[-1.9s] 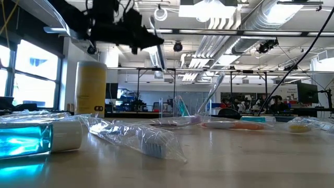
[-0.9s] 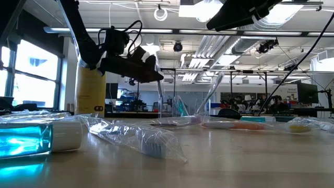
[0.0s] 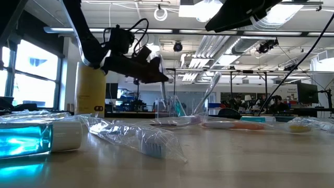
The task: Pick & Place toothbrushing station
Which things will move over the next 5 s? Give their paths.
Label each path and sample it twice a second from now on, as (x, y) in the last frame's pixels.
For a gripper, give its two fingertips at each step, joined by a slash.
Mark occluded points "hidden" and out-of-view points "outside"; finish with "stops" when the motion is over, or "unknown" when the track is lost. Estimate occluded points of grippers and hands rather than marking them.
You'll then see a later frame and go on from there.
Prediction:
wrapped blue toothbrush: (162, 83) (160, 90) (160, 94) (161, 95) (164, 95) (169, 96) stops
robot's left gripper: (167, 79)/(168, 79) (166, 91)/(167, 91) (164, 95)/(166, 94) (163, 91)/(168, 90) (162, 81)/(167, 80) (166, 67)/(170, 67) (156, 71)/(157, 70) stops
robot's right gripper: (208, 29)/(216, 32) (207, 30)/(215, 32) (208, 30)/(215, 33) (208, 30)/(215, 34) (208, 30)/(215, 34) (220, 47)/(226, 50) (256, 78)/(255, 82) (282, 96)/(293, 87) (270, 113)/(281, 106) (265, 124)/(277, 119) (264, 127)/(271, 124)

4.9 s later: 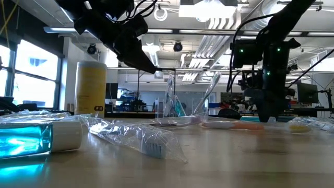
small teal mouthwash bottle: (258, 120) (253, 119) (241, 103) (221, 78) (208, 64) (207, 64) (207, 64) (206, 66) (200, 64) (191, 45) (186, 10)
robot's left gripper: (155, 72)/(155, 70) (154, 72)/(155, 71) (156, 69)/(155, 68) (165, 33)/(162, 41) (184, 37)/(182, 50) (204, 49)/(201, 64) (200, 61)/(196, 74) (199, 64)/(198, 70) (192, 71)/(190, 76) (174, 37)/(173, 38) (186, 12)/(184, 8)
robot's right gripper: (264, 127)/(272, 124) (266, 126)/(268, 125) (264, 116)/(265, 115) (231, 74)/(232, 78) (224, 68)/(224, 73) (223, 68)/(223, 73) (223, 68)/(223, 73) (223, 68)/(223, 73) (226, 63)/(226, 78) (230, 37)/(228, 50) outside

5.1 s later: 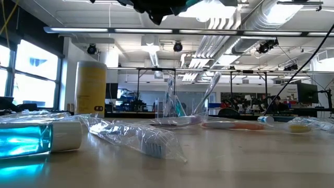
wrapped blue toothbrush: (169, 96) (169, 96) (169, 96) (169, 96) (169, 96) (169, 96) (169, 96) (169, 96) (171, 95) (175, 95) (175, 95)
small teal mouthwash bottle: (185, 3) (186, 2) (186, 2) (190, 2) (195, 14) (201, 51) (198, 61) (185, 86) (188, 96) (192, 97) (191, 101)
clear acrylic organizer: (182, 109) (182, 109) (182, 109) (182, 109) (182, 109) (182, 109) (182, 109) (182, 109) (185, 108) (189, 108) (189, 108)
wrapped grey-white toothbrush: (207, 94) (207, 94) (207, 94) (207, 94) (207, 94) (207, 94) (207, 94) (207, 94) (211, 94) (215, 95) (216, 95)
small teal mouthwash bottle: (178, 107) (178, 107) (178, 107) (178, 107) (178, 107) (178, 107) (178, 107) (180, 107) (188, 106) (193, 106) (194, 106)
robot's left gripper: (187, 9)/(185, 5) (187, 8)/(186, 4) (187, 8)/(186, 5) (187, 9)/(186, 5) (178, 36)/(178, 32) (142, 70)/(141, 72) (127, 93)/(124, 96) (127, 95)/(125, 99) (125, 99)/(122, 103) (128, 97)/(125, 101) (128, 97)/(125, 101)
robot's right gripper: outside outside/(197, 0) outside/(195, 0) outside (196, 3)/(197, 6) (199, 47)/(202, 49) (195, 58)/(197, 60) (180, 85)/(183, 86) (186, 92)/(189, 93) (190, 94)/(193, 95) (188, 94)/(194, 94)

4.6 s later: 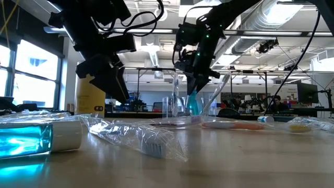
small teal mouthwash bottle: (193, 97) (191, 102) (189, 105) stops
wrapped pink toothbrush: (223, 120) (223, 120) (223, 120) (223, 120) (223, 120) (223, 120) (223, 120) (223, 120) (223, 120) (225, 120) (241, 88)
robot's right gripper: (189, 94)/(193, 95) (188, 94)/(193, 94) (187, 87)/(189, 87) (201, 51)/(202, 52) (251, 70)/(251, 71) (228, 95)/(228, 95) (219, 103)/(219, 103) (215, 109)/(216, 108) (215, 132)/(215, 128) (220, 126)/(220, 126) (225, 82)/(225, 82)

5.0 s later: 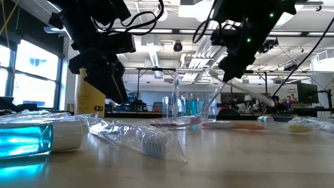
wrapped pink toothbrush: (241, 88) (219, 85) (216, 78) (213, 72) (211, 61) (211, 57) (209, 61) (204, 77) (205, 89) (202, 91) (199, 93)
robot's left gripper: (126, 100)/(122, 102) (128, 99)/(123, 101) (129, 99)/(124, 101) (129, 99)/(123, 101) (129, 99)/(123, 101) (129, 98)/(124, 101) (132, 97)/(127, 99) (138, 95)/(135, 98) (146, 91)/(141, 91) stops
robot's right gripper: (225, 82)/(225, 82) (212, 72)/(212, 72) (209, 60)/(209, 60) (208, 57)/(208, 57) (208, 46)/(208, 46) (210, 44)/(210, 44) (206, 51)/(206, 51) (202, 63)/(202, 63) (203, 76)/(203, 76) (202, 80)/(202, 80) (200, 78)/(199, 79)

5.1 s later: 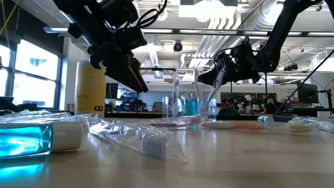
wrapped purple toothbrush: (166, 123) (166, 123) (166, 123) (166, 123) (166, 123) (164, 122) (153, 118) (160, 71) (167, 46) (172, 54) (176, 71)
robot's left gripper: (147, 91)/(142, 91) (143, 93)/(141, 88) (142, 93)/(140, 87) (166, 79)/(168, 73) (177, 115)/(181, 113) (170, 130)/(175, 132) (169, 128)/(170, 128) (170, 64)/(170, 64) (174, 37)/(174, 37) (177, 51)/(177, 51) (184, 64)/(184, 64)
robot's right gripper: (198, 77)/(198, 80) (202, 61)/(202, 64) (217, 41)/(216, 48) (229, 36)/(223, 48) (233, 21)/(225, 36) (240, 5)/(228, 21) (253, 1)/(236, 16) (232, 18)/(227, 25) (231, 18)/(227, 25) (229, 25)/(225, 31) (238, 18)/(232, 28)

